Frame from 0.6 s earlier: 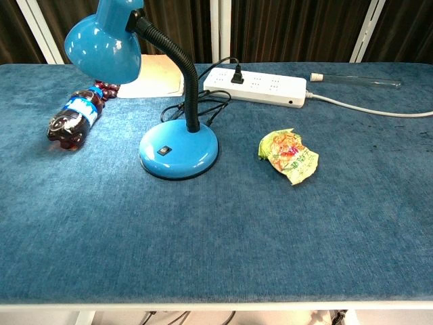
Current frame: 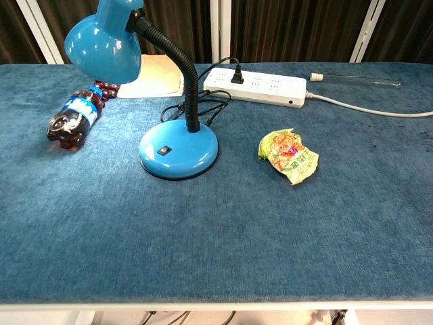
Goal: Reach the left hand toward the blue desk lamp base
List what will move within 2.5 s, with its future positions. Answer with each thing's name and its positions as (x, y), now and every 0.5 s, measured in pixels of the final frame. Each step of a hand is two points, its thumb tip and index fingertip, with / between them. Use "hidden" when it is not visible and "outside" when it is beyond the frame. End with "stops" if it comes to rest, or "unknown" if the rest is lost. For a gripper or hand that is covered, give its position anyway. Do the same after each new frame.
robot hand: outside outside (91, 199)/(139, 117) (122, 198)/(158, 139) (131, 199)/(164, 148) (135, 200)/(167, 150)

